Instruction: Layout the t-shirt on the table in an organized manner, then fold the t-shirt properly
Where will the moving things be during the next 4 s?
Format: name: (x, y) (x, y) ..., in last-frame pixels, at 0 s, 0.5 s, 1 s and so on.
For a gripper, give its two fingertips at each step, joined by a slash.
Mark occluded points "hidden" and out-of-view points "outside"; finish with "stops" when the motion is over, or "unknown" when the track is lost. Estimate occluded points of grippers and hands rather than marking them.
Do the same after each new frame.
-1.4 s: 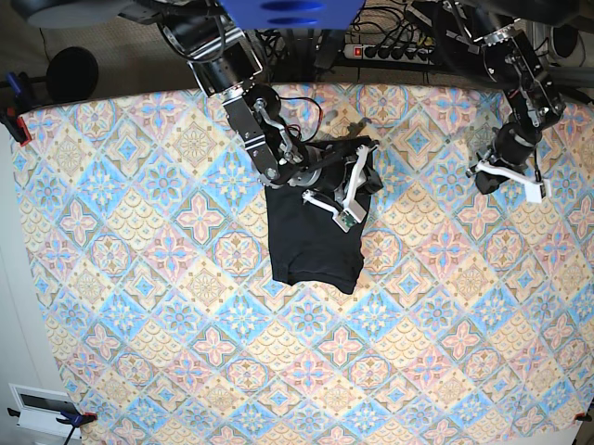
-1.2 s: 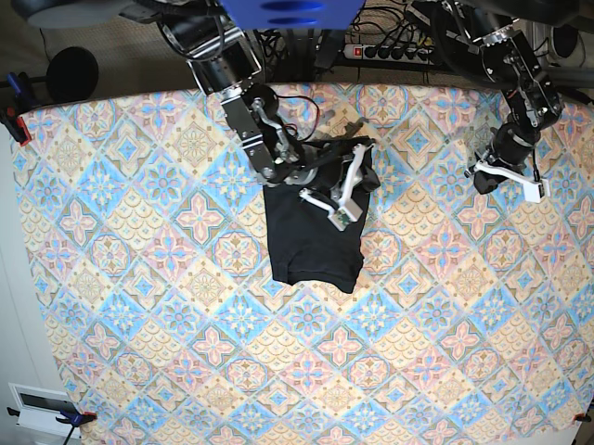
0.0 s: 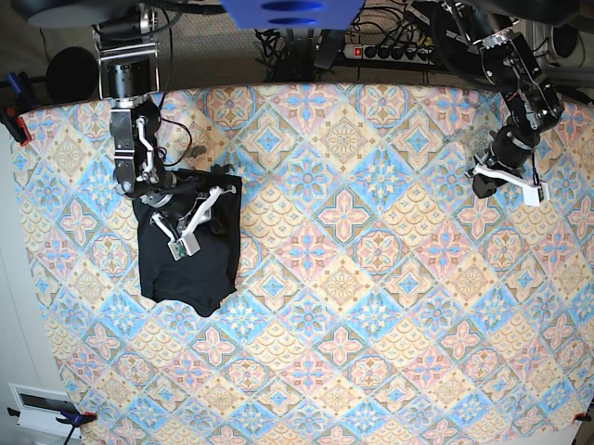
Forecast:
robot's left gripper: (477, 197)/(477, 197) (477, 197)/(477, 197) (490, 210)/(489, 210) (530, 139)/(529, 139) (554, 58)/(554, 58) (487, 5)/(486, 5) (416, 8)/(416, 8) (362, 15)/(361, 15) (356, 32)/(355, 32)
robot's right gripper: (219, 219)/(217, 220) (242, 203)/(240, 204) (246, 207)/(244, 208) (188, 119)/(187, 119) (170, 52)/(169, 52) (188, 4)/(188, 4) outside (186, 12)/(186, 12) (215, 12)/(215, 12)

